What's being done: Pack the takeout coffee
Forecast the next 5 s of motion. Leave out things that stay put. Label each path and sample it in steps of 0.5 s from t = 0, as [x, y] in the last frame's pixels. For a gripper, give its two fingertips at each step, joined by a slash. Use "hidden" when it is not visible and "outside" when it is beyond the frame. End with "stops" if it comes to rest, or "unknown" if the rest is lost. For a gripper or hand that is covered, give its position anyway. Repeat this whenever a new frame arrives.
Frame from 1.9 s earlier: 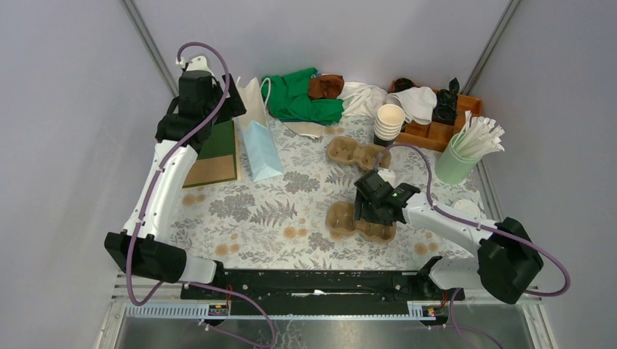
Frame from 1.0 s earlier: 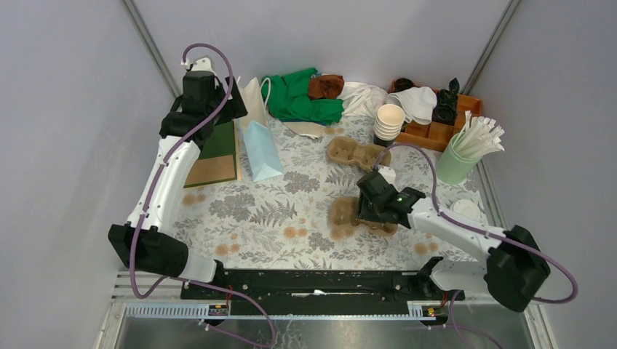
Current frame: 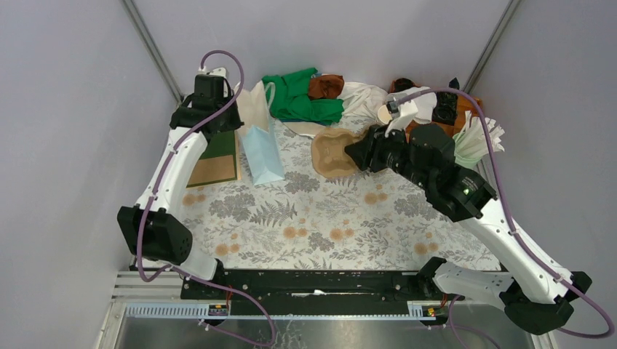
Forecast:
brown pulp cup carrier: [351, 152] [321, 151] [291, 149] [285, 149] [292, 147] [294, 148] [293, 155] [295, 154] [298, 156] [302, 161] [306, 164]
light blue paper bag: [260, 138] [277, 157] [295, 177] [302, 185] [303, 185] [302, 184] [299, 183] [299, 183] [302, 185] [307, 188] [308, 188]
robot's left gripper: [239, 122]/[239, 122] [269, 142]/[269, 142] [283, 160]/[283, 160] [282, 159]/[282, 159] [282, 158]/[282, 158] [281, 159]/[281, 159] [276, 157]/[276, 157] [279, 159]/[279, 159] [282, 161]/[282, 161] stops
robot's right gripper: [346, 147]/[355, 144] [311, 132]/[317, 125] [286, 134]/[289, 128] [277, 152]/[278, 149] [296, 142]/[298, 138] [290, 145]/[291, 142] [293, 156]/[295, 154] [296, 150]/[300, 148] [298, 155]/[304, 151] [301, 160]/[313, 152] [302, 164]/[315, 156]

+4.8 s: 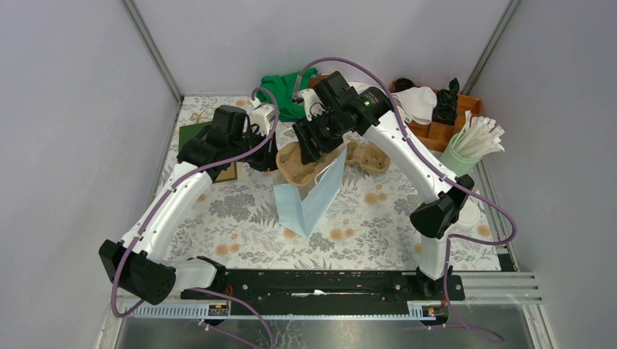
brown pulp cup carrier: [307, 162] [305, 167] [306, 169] [307, 167] [306, 163] [307, 161] [309, 162] [311, 163] [313, 165] [315, 170] [316, 171]
robot's left gripper: [285, 164]/[285, 164] [283, 163]/[283, 163] [285, 163]/[285, 163] [285, 163]/[285, 163] [285, 164]/[285, 164] [284, 163]/[284, 163] [280, 162]/[285, 163] [278, 169]/[289, 170] [281, 181]/[290, 183] [273, 175]/[284, 177] [278, 158]/[295, 162]
robot's right gripper: [303, 162]/[317, 153] [307, 166]/[318, 159] [308, 172]/[319, 164] [313, 166]/[324, 157] [312, 161]/[323, 151] [314, 161]/[325, 152] [318, 162]/[330, 153] [319, 161]/[330, 152] stops

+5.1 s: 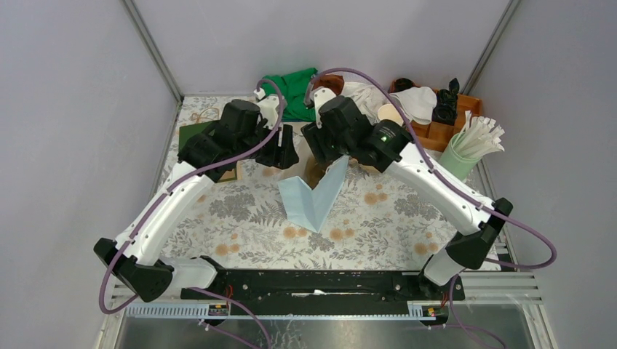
brown pulp cup carrier: [317, 171] [318, 171] [314, 170] [295, 168] [303, 172] [313, 166] [317, 163] [315, 165] stops
light blue paper bag: [312, 183] [313, 180] [309, 176] [294, 172] [302, 176] [311, 171] [316, 170] [314, 176] stops
robot's left gripper: [282, 154]/[299, 159] [289, 147]/[302, 151] [294, 147]/[294, 147] [282, 149]/[282, 149] [284, 150]/[284, 150] [302, 145]/[302, 145] [305, 138]/[305, 138] [297, 149]/[297, 149] [273, 155]/[291, 134] [265, 117]/[279, 106] [281, 120]/[294, 115]
robot's right gripper: [314, 152]/[332, 141] [309, 113]/[331, 108] [344, 130]/[373, 137] [323, 138]/[350, 145] [310, 121]/[335, 127] [331, 101]/[332, 102] [318, 126]/[318, 126] [305, 150]/[305, 150] [308, 157]/[308, 157] [311, 151]/[311, 151] [312, 138]/[312, 138]

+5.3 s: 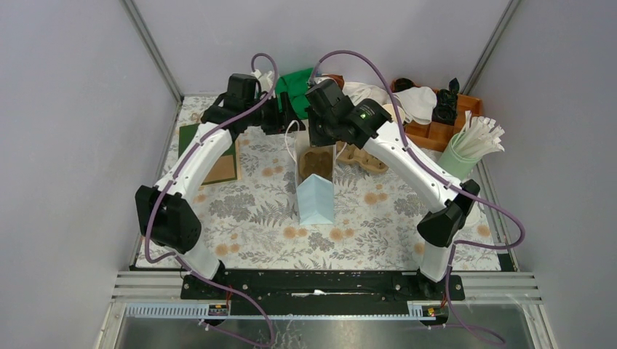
brown pulp cup carrier: [315, 168] [312, 175] [313, 176] [314, 174] [312, 174] [312, 174] [313, 175] [316, 179] [323, 187] [326, 191] [326, 193]
light blue paper bag: [314, 176] [311, 182] [312, 182] [315, 180] [315, 180] [315, 180] [315, 180] [317, 181] [320, 182] stops
robot's left gripper: [292, 129]/[305, 127] [293, 130]/[293, 130] [283, 143]/[283, 143] [281, 142]/[282, 141] [263, 131]/[282, 123] [281, 115]/[294, 118] [294, 125]/[301, 128] [304, 129]/[304, 129] [302, 132]/[302, 132] [302, 139]/[302, 139] [299, 138]/[299, 138]
robot's right gripper: [313, 140]/[313, 140] [308, 146]/[308, 146] [308, 153]/[312, 152] [299, 145]/[303, 143] [303, 148]/[307, 147] [313, 151]/[313, 151] [312, 154]/[312, 154] [320, 173]/[321, 172] [320, 171]/[320, 171] [317, 179]/[317, 179] [324, 189]/[324, 189]

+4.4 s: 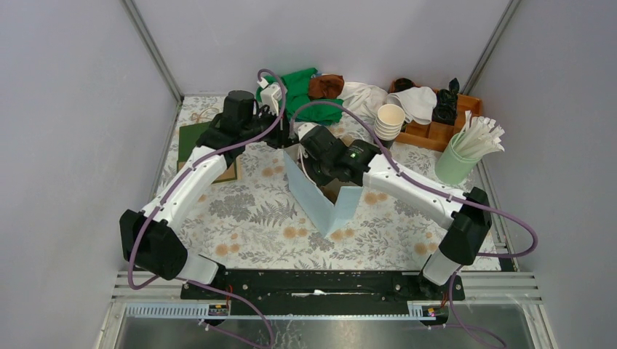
robot's left gripper: [302, 139]/[302, 139] [300, 138]/[300, 138] [296, 142]/[296, 142] [295, 144]/[295, 144] [291, 141]/[291, 141] [285, 142]/[285, 142] [284, 143]/[284, 143] [288, 142]/[288, 142] [290, 145]/[290, 145] [295, 145]/[295, 145] [295, 145]/[295, 145]
robot's right gripper: [316, 177]/[316, 177] [323, 187]/[323, 187] [325, 190]/[325, 190] [325, 188]/[325, 188] [326, 197]/[326, 197] [324, 197]/[324, 197] [329, 201]/[329, 201] [325, 193]/[325, 193] [322, 207]/[322, 207] [327, 215]/[327, 215] [329, 220]/[329, 220]

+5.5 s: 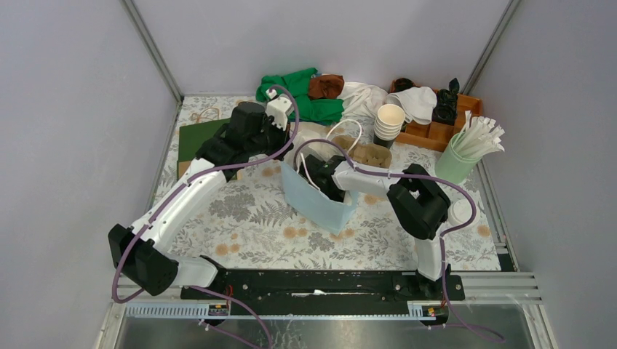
light blue paper bag: [320, 182] [322, 182] [323, 181] [324, 181] [324, 179] [318, 172] [317, 165] [320, 169] [319, 181] [314, 180] [307, 185]
robot's left gripper: [293, 145]/[293, 145] [292, 146]/[292, 146] [293, 146]/[293, 146] [294, 147]/[294, 147] [294, 147]/[294, 147] [295, 135]/[295, 135] [290, 123]/[290, 123] [291, 128]/[291, 128] [295, 144]/[295, 144] [282, 150]/[282, 150] [261, 151]/[277, 145]
robot's right gripper: [333, 220]/[333, 220] [336, 214]/[336, 214] [321, 182]/[322, 181] [326, 144]/[341, 137] [354, 134]/[382, 126] [336, 152]/[349, 147] [333, 154]/[333, 154] [336, 155]/[343, 151] [330, 125]/[354, 114] [318, 134]/[322, 133] [311, 163]/[317, 162]

